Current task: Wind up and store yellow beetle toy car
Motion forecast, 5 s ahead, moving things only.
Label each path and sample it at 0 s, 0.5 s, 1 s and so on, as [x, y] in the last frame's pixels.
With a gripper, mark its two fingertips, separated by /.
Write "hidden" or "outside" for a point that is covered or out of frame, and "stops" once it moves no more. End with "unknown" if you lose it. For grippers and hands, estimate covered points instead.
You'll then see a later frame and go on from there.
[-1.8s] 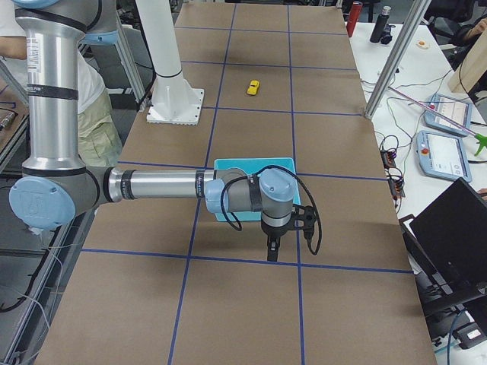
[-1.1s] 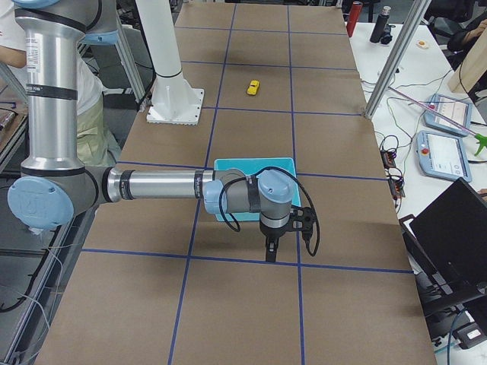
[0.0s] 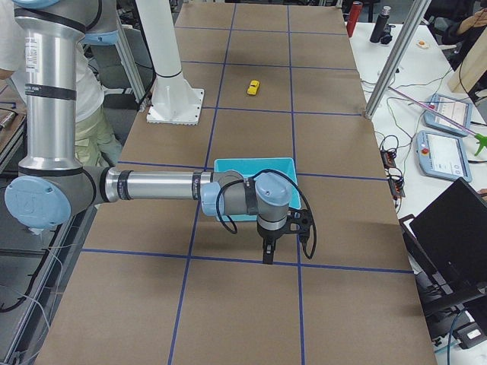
robot's left gripper: outside/[272, 1] [283, 14]/[273, 18] [271, 45]/[257, 45] [264, 64]/[248, 63] [257, 71]/[241, 71] [262, 72]/[247, 68] [263, 77]/[248, 74] [263, 83]/[248, 82] [259, 88]/[244, 86] [261, 89]/[247, 87] [260, 90]/[250, 89]

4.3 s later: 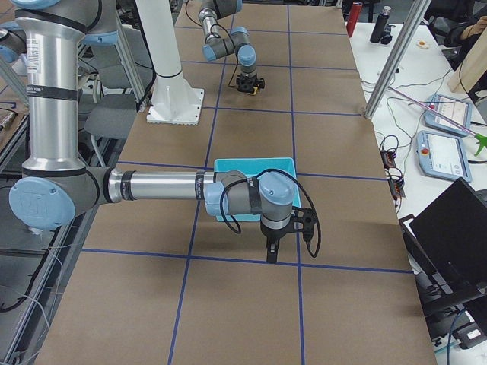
yellow beetle toy car: [253, 87] [255, 84] [256, 80] [258, 76] [264, 67] [270, 57] [269, 59] [268, 61] stops
robot's left gripper: [260, 89]/[245, 87] [262, 90]/[248, 88] [259, 89]/[251, 89] [263, 79]/[254, 79] [271, 64]/[263, 65] [276, 60]/[267, 59] [274, 63]/[266, 63] stops
robot's right gripper: [274, 232]/[272, 259] [273, 233]/[271, 260] [272, 235]/[269, 261] [268, 240]/[265, 266] [266, 241]/[263, 267] [265, 241]/[262, 267] [263, 243]/[259, 269] stops

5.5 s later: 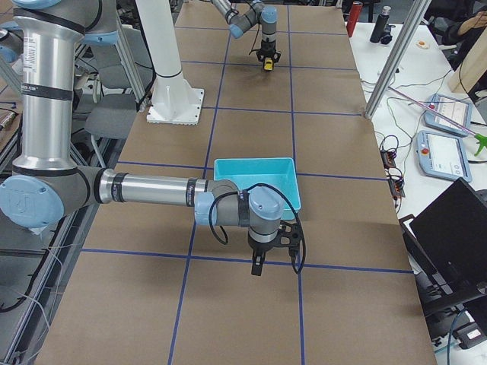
yellow beetle toy car: [269, 65] [269, 64] [269, 63] [269, 61] [268, 60] [268, 58] [268, 56] [268, 54] [268, 52] stops
robot's left gripper: [273, 67]/[266, 66] [274, 66]/[266, 65] [274, 66]/[266, 65] [274, 64]/[266, 63] [273, 62]/[266, 61] [273, 61]/[265, 60] [272, 58]/[265, 57] [273, 56]/[265, 55] [272, 55]/[265, 53] stops

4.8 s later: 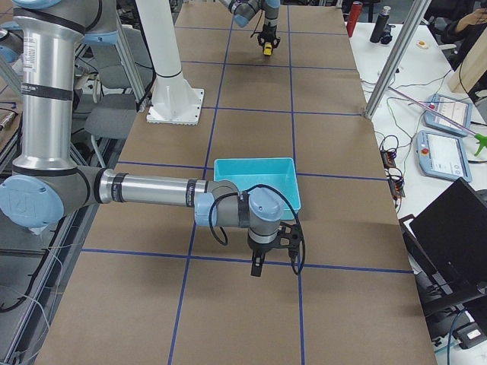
yellow beetle toy car: [268, 49] [268, 47] [268, 45] [268, 46] [265, 60] [256, 95] [247, 131] [242, 154] [241, 160] stops
robot's left gripper: [272, 52]/[265, 51] [272, 51]/[265, 50] [273, 48]/[266, 47] [273, 48]/[266, 46] [276, 47]/[263, 44] [278, 45]/[265, 42] [283, 37]/[269, 38] [285, 22]/[278, 30] [285, 13]/[284, 21] [288, 3]/[285, 11] outside/[283, 1]
robot's right gripper: [260, 245]/[256, 272] [260, 245]/[256, 272] [260, 245]/[256, 272] [260, 245]/[256, 272] [260, 245]/[256, 272] [260, 245]/[256, 272] [260, 245]/[256, 271] [263, 242]/[259, 268] [283, 217]/[281, 243] [287, 151]/[294, 172] [262, 111]/[277, 125]

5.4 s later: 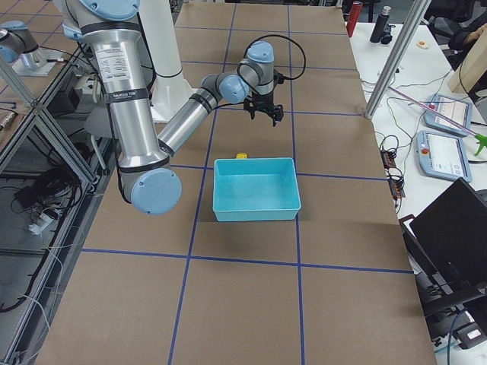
yellow beetle toy car: [241, 160] [241, 160] [241, 160] [241, 160] [241, 160] [242, 156] [249, 143] [255, 129] [252, 153] [251, 172] [252, 187]
robot's left gripper: outside outside/[278, 1] outside/[276, 1] outside/[273, 2] outside/[273, 2] outside/[272, 2] outside stops
robot's right gripper: [254, 119]/[274, 126] [241, 135]/[260, 138] [234, 147]/[253, 150] [235, 154]/[253, 157] [234, 158]/[252, 161] [234, 159]/[249, 162] [236, 148]/[245, 150] [251, 124]/[261, 126] [245, 146]/[257, 148] [250, 183]/[261, 183] [250, 193]/[260, 193]

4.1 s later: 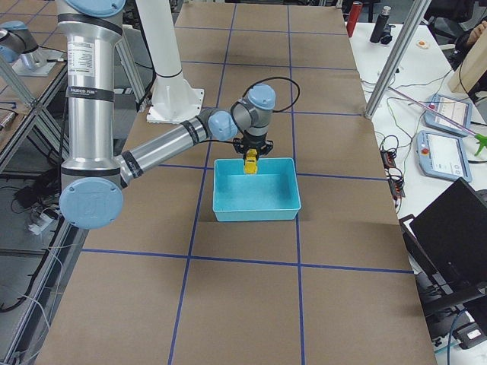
yellow beetle toy car: [250, 162] [252, 176] [253, 191] [254, 197] [255, 196] [255, 196] [255, 196] hidden hidden hidden hidden
robot's right gripper: [245, 158]/[256, 158] [251, 188]/[262, 188] [249, 193]/[259, 193] [244, 192]/[261, 192] [259, 182]/[281, 187] [280, 194]/[295, 215] [279, 246]/[282, 275] [286, 247]/[283, 276] [290, 227]/[285, 254] [285, 221]/[280, 246] [283, 221]/[278, 246]

